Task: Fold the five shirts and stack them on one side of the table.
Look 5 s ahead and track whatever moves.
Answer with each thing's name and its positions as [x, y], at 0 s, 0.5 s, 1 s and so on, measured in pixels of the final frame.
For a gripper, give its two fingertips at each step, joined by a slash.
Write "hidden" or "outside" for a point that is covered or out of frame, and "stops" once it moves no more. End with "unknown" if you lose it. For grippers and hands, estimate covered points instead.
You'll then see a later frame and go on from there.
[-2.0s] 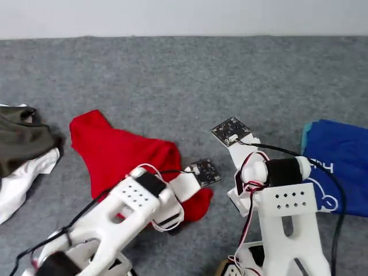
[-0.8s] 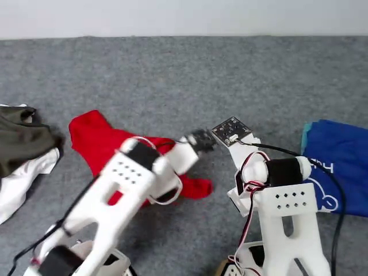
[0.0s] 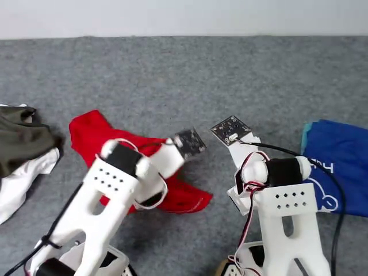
red shirt: [133, 167] [135, 170] [135, 170] [133, 167] [122, 167] [111, 170] [105, 174] [101, 177] [98, 171] stops
left gripper: [154, 206]/[144, 183] [158, 212]/[148, 191] [159, 207]/[153, 197] [147, 192]/[142, 187] [73, 166]/[68, 164] [23, 159]/[18, 158] [10, 164]/[7, 166] [3, 168]/[0, 170] outside outside outside
right gripper: [244, 200]/[250, 195] [244, 200]/[250, 195] [244, 200]/[250, 195] [244, 200]/[250, 195] [243, 192]/[255, 181] [219, 196]/[233, 180] [181, 211]/[189, 195] [164, 210]/[167, 205] [177, 161]/[187, 148] [168, 159]/[180, 143] [170, 180]/[176, 172]

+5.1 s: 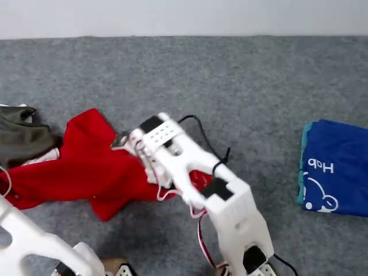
red shirt: [99, 170] [103, 162] [106, 162] [107, 163] [107, 163] [107, 164] [106, 164] [106, 156] [113, 151] [109, 162] [109, 165]
left gripper: outside outside [7, 164]/[2, 167] [7, 164]/[2, 167] [7, 164]/[2, 167] [7, 164]/[2, 167] [8, 161]/[3, 163] [13, 145]/[7, 146] [25, 134]/[20, 134] [29, 144]/[24, 144] [27, 148]/[22, 148]
right gripper: [171, 185]/[175, 178] [182, 145]/[188, 139] [171, 143]/[182, 133] [148, 180]/[159, 162] [137, 207]/[145, 190] [142, 207]/[147, 198] [151, 191]/[155, 186] [181, 145]/[186, 140] [221, 134]/[228, 128] [204, 176]/[212, 163] [195, 185]/[205, 169]

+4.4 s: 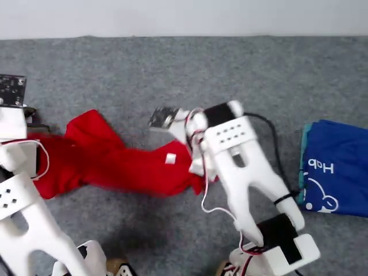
red shirt: [109, 161] [109, 164] [109, 167] [110, 170] [110, 168] [112, 164] [112, 165] [112, 166] [112, 165] [119, 154] [137, 130]
left gripper: [30, 144]/[24, 144] [28, 147]/[22, 147] [26, 151]/[20, 151] [27, 155]/[21, 155] [28, 155]/[22, 155] [28, 155]/[22, 155] [28, 155]/[22, 155] [28, 155]/[22, 155] [28, 155]/[22, 155] [31, 138]/[25, 138] [39, 96]/[33, 95]
right gripper: [206, 174]/[214, 162] [196, 183]/[206, 168] [187, 192]/[198, 174] [187, 195]/[195, 181] [185, 181]/[191, 174] [193, 160]/[199, 151] [192, 163]/[201, 149] [188, 167]/[197, 152] [186, 162]/[191, 154] [201, 146]/[206, 141] [241, 112]/[247, 107]

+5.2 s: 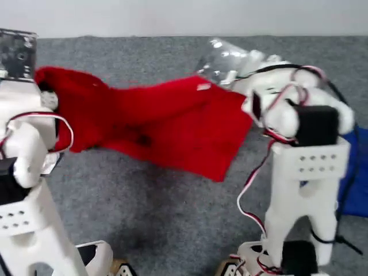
red shirt: [145, 120] [216, 125] [242, 145] [244, 150] [245, 150] [246, 150] [246, 151] [246, 150] [245, 145] [240, 130] [217, 110]
left gripper: [43, 79]/[36, 78] [19, 34]/[11, 32] [76, 57]/[63, 56] [148, 120]/[123, 110] [189, 145]/[168, 130] [217, 149]/[200, 135] [228, 154]/[213, 139] [228, 152]/[219, 140] [219, 133]/[215, 128] [189, 82]/[183, 78] [135, 43]/[121, 41]
right gripper: [258, 98]/[263, 93] [322, 52]/[329, 50] [341, 66]/[347, 64] [319, 95]/[325, 92] [310, 112]/[316, 108] [317, 114]/[322, 110] [317, 114]/[323, 110] [317, 114]/[323, 110] [318, 113]/[324, 109] [320, 109]/[326, 105] [326, 78]/[332, 73]

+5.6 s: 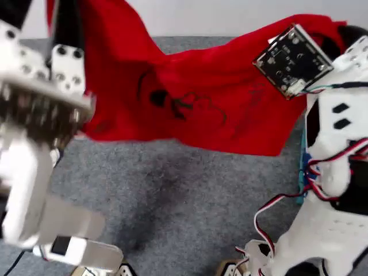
red shirt: [184, 86] [177, 101] [172, 125] [170, 146] [172, 153] [173, 149] [174, 137] [175, 130] [175, 145] [179, 160] [182, 166]
left gripper: [64, 0]/[37, 0] [23, 17]/[7, 16] [5, 67]/[0, 66] [30, 88]/[28, 86] [80, 80]/[76, 77] [100, 71]/[95, 67] [99, 60]/[94, 56] [100, 58]/[95, 54] [106, 93]/[101, 88] [115, 148]/[111, 143] [124, 193]/[121, 188]
right gripper: [333, 32]/[340, 26] [348, 31]/[356, 26] [350, 55]/[359, 49] [324, 77]/[333, 72] [285, 86]/[291, 81] [268, 79]/[274, 76] [267, 63]/[273, 60] [267, 55]/[272, 52] [266, 95]/[271, 91] [269, 136]/[275, 132] [273, 151]/[278, 146]

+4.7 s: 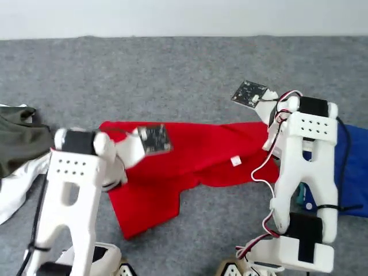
left gripper: [120, 175]/[116, 170] [128, 206]/[125, 200] [128, 224]/[127, 198] [120, 197]/[112, 171] [125, 156]/[105, 141] [133, 146]/[114, 136] [132, 140]/[114, 134] [128, 127]/[109, 121] [79, 121]/[60, 121] outside outside
right gripper: [273, 151]/[278, 146] [273, 151]/[278, 146] [270, 154]/[282, 143] [275, 158]/[289, 141] [259, 138]/[276, 126] [252, 135]/[270, 126] [258, 132]/[275, 126] [262, 120]/[279, 116] [239, 119]/[256, 111] [201, 152]/[215, 137] [162, 206]/[172, 188]

